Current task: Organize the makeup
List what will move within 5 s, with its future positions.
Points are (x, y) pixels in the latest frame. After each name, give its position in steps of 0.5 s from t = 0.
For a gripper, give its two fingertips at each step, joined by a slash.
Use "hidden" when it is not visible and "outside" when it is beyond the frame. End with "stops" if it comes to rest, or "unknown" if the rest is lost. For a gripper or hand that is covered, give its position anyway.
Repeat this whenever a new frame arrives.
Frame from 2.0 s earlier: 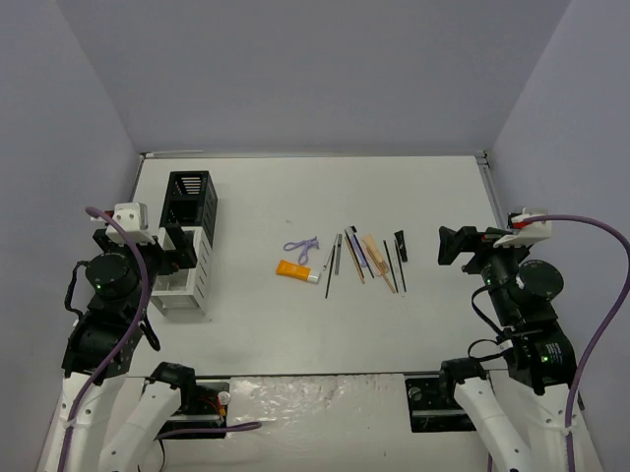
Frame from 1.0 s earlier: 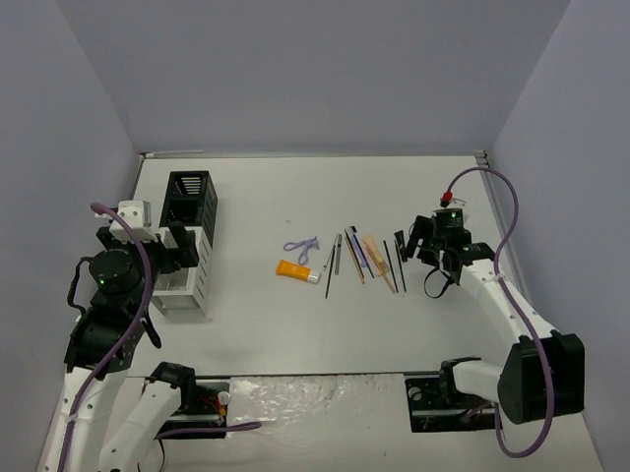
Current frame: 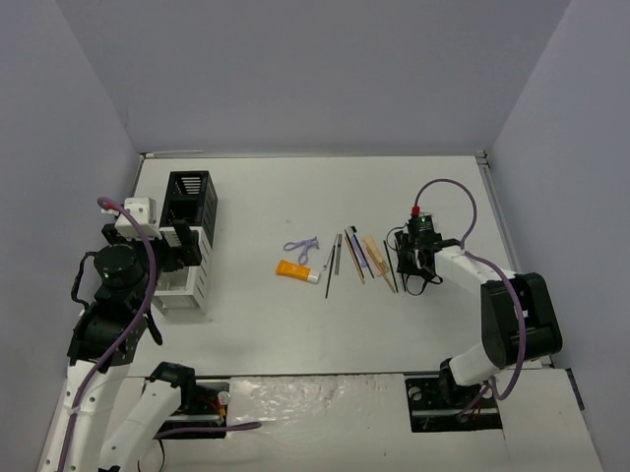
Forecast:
thin black makeup brush: (400, 265) (400, 265) (401, 265) (356, 252) (312, 239) (287, 235) (282, 231) (268, 214) (198, 157) (175, 153) (178, 183)
robot's left gripper: (152, 233)/(196, 230) (152, 233)/(196, 230) (152, 233)/(197, 230) (154, 232)/(198, 231) (202, 212)/(238, 210) (264, 212)/(291, 212) (282, 208)/(288, 207) (275, 201)/(277, 201) (190, 139)/(193, 138) (168, 136)/(170, 135) (174, 157)/(179, 155)
robot's right gripper: (402, 270)/(410, 271) (401, 272)/(407, 273) (400, 271)/(403, 271) (397, 270)/(400, 270) (335, 236)/(337, 235) (287, 244)/(289, 242) (284, 240)/(285, 238) (275, 249)/(303, 225) (313, 235)/(349, 218) (325, 245)/(360, 229) (332, 252)/(367, 236)

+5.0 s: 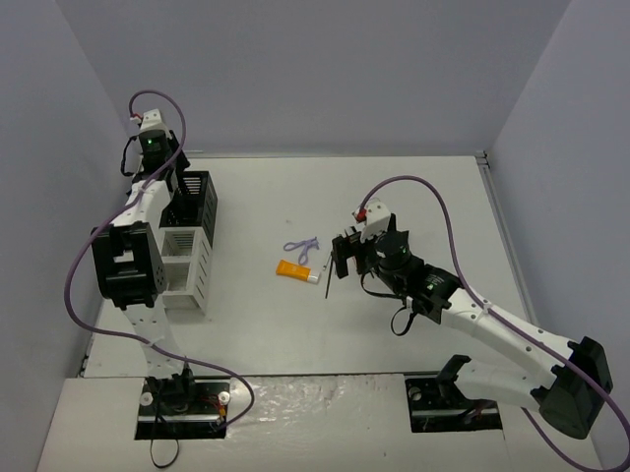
tapered black liner brush: (330, 271) (330, 271) hidden hidden hidden hidden (324, 243) (317, 241) (308, 238) (305, 235) (216, 172)
robot's left gripper: (173, 159)/(180, 156) (154, 165)/(186, 152) (136, 187)/(174, 170) (157, 232)/(195, 220) (157, 229)/(195, 218) (160, 229)/(197, 218) (213, 222)/(247, 216) (281, 217)/(312, 219) (307, 221)/(315, 222) (307, 215)/(309, 215) (203, 145)/(206, 145)
robot's right gripper: (332, 252)/(367, 236) (341, 257)/(376, 248) (334, 284)/(354, 281) (325, 286)/(337, 285) (328, 282)/(333, 282) (330, 282)/(332, 282) (326, 264)/(328, 264) (316, 261)/(318, 260) (312, 259)/(314, 257) (301, 258)/(325, 244) (328, 242)/(365, 231)

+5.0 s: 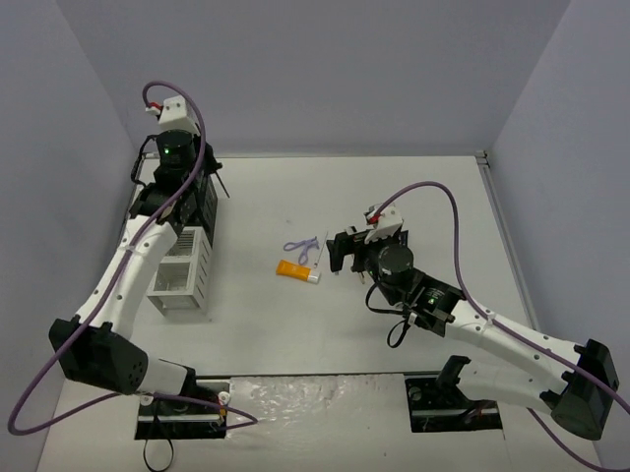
tapered black liner brush: (216, 172) (175, 156) (175, 186) (176, 191) (177, 197) (177, 200) (177, 200) (177, 200) (177, 200) hidden (177, 200)
black eyebrow comb brush: (362, 251) (362, 251) (362, 251) (362, 251) (362, 251) (362, 251) (362, 251) (362, 251) (362, 251) (345, 233) (320, 203)
robot's left gripper: (208, 148)/(211, 147) (169, 137)/(171, 136) (167, 155)/(180, 149) (141, 151)/(175, 134) (170, 217)/(206, 206) (170, 227)/(206, 218) (170, 227)/(206, 218) (171, 227)/(207, 218) (172, 227)/(208, 218) (206, 224)/(238, 217) (273, 200)/(303, 200)
robot's right gripper: (327, 241)/(365, 230) (335, 251)/(372, 240) (342, 253)/(379, 242) (368, 255)/(395, 254) (371, 273)/(382, 273) (371, 279)/(379, 278) (366, 274)/(372, 274) (364, 272)/(369, 272) (365, 269)/(367, 269) (354, 261)/(356, 261) (327, 234)/(329, 233)

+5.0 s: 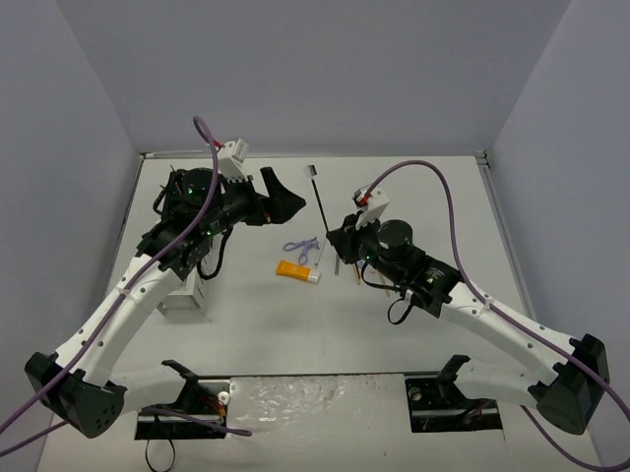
black eyebrow comb brush: (320, 203) (309, 208) (306, 208) (281, 194) (201, 153) (186, 173) (178, 185) stops
robot's left gripper: (273, 200)/(303, 200) (293, 197)/(315, 196) (309, 194)/(312, 193) (295, 180)/(297, 180) (197, 135)/(199, 134) (168, 146)/(171, 145) (159, 163)/(184, 153) (134, 156)/(172, 140) (158, 220)/(195, 209) stops
robot's right gripper: (327, 234)/(329, 233) (316, 238)/(317, 236) (314, 239)/(316, 238) (308, 245)/(338, 230) (325, 244)/(358, 231) (338, 247)/(372, 235) (342, 250)/(375, 239) (355, 266)/(370, 263) (361, 278)/(371, 276) stops

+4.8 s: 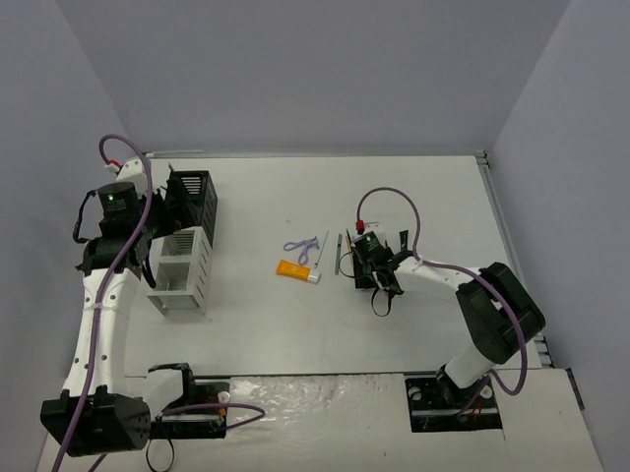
black angled makeup brush: (353, 254) (353, 254) (352, 254) (347, 242) (321, 229) (311, 228) (309, 227) (274, 203) (222, 179) (176, 166) (178, 186)
robot's left gripper: (157, 219)/(194, 209) (157, 219)/(194, 209) (158, 219)/(195, 209) (176, 214)/(210, 203) (260, 208)/(289, 205) (290, 208)/(317, 205) (308, 208)/(313, 207) (304, 203)/(307, 202) (195, 147)/(198, 146) (168, 145)/(170, 144) (156, 163)/(183, 153)
robot's right gripper: (360, 281)/(371, 280) (355, 275)/(365, 274) (355, 270)/(357, 270) (353, 267)/(355, 267) (330, 252)/(331, 251) (316, 248)/(318, 247) (314, 246)/(316, 244) (306, 252)/(330, 238) (335, 238)/(370, 228) (345, 244)/(380, 234) (354, 248)/(389, 241)

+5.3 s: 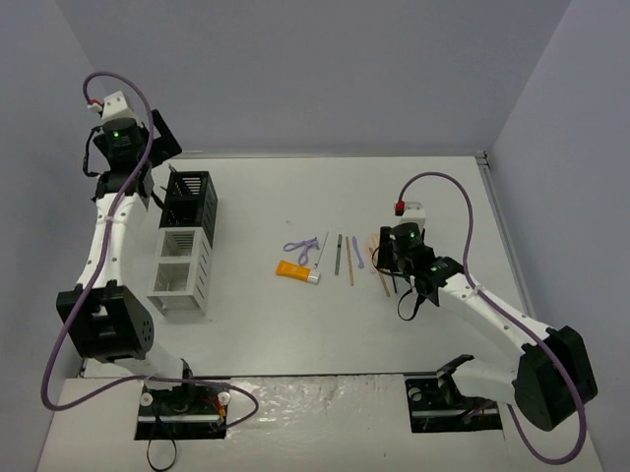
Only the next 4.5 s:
slim black makeup pencil: (391, 266) (391, 266) (391, 266) (391, 266) (390, 266) (376, 253) (343, 234) (317, 239) (316, 237) (267, 204)
robot's left gripper: (135, 155)/(170, 139) (153, 207)/(190, 194) (160, 217)/(196, 206) (161, 217)/(197, 206) (163, 217)/(198, 206) (206, 213)/(239, 205) (282, 211)/(312, 211) (304, 213)/(326, 212) (312, 209)/(315, 209) (271, 182)/(274, 182)
robot's right gripper: (382, 253)/(399, 253) (394, 266)/(401, 266) (389, 263)/(394, 263) (388, 264)/(393, 264) (388, 261)/(392, 261) (385, 246)/(387, 245) (333, 227)/(335, 226) (312, 233)/(314, 231) (312, 231)/(314, 229) (308, 240)/(341, 224)

